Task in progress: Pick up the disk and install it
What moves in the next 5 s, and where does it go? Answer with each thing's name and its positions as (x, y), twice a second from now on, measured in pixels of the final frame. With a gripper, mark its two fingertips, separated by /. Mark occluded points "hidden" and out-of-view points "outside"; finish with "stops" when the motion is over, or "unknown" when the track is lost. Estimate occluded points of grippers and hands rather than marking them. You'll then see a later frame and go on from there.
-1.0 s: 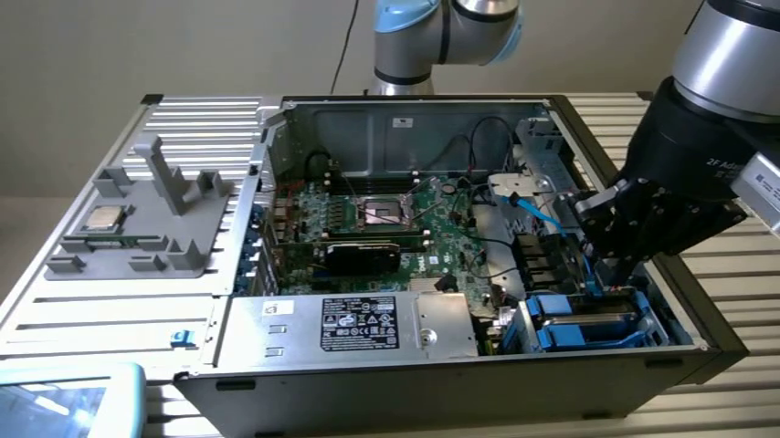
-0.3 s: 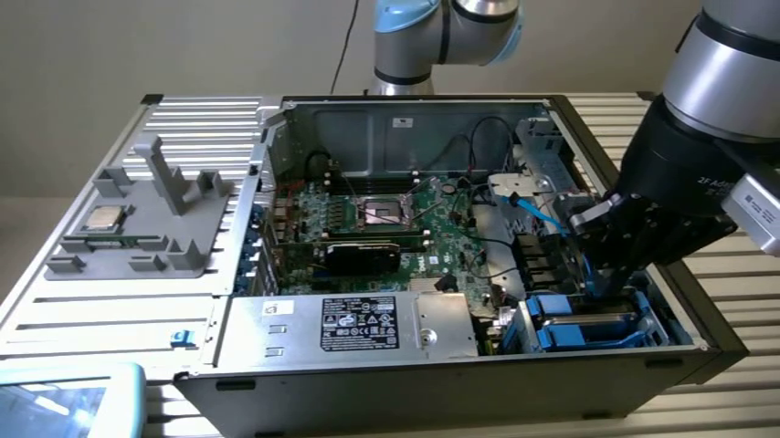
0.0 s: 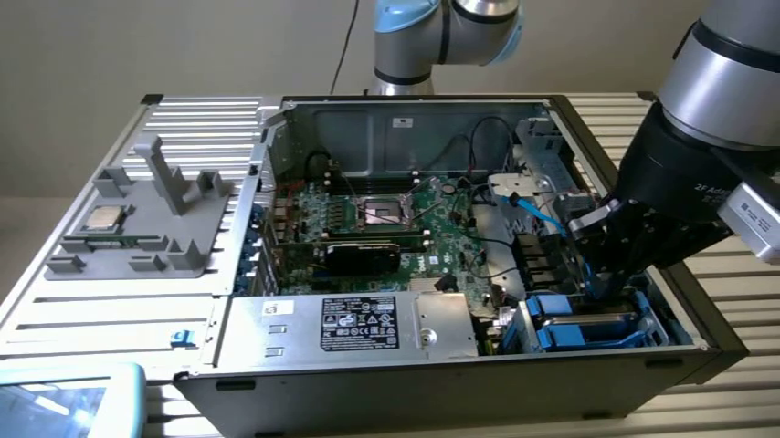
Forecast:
gripper: (604, 287)/(604, 287) (601, 289)/(602, 289) (607, 283)/(607, 283) (619, 281)/(620, 281) (615, 284)/(616, 284) (611, 285)/(612, 285) (612, 284)/(613, 284) (622, 271)/(623, 271) (620, 262)/(621, 262) (616, 257)/(617, 257) (612, 244)/(613, 244)

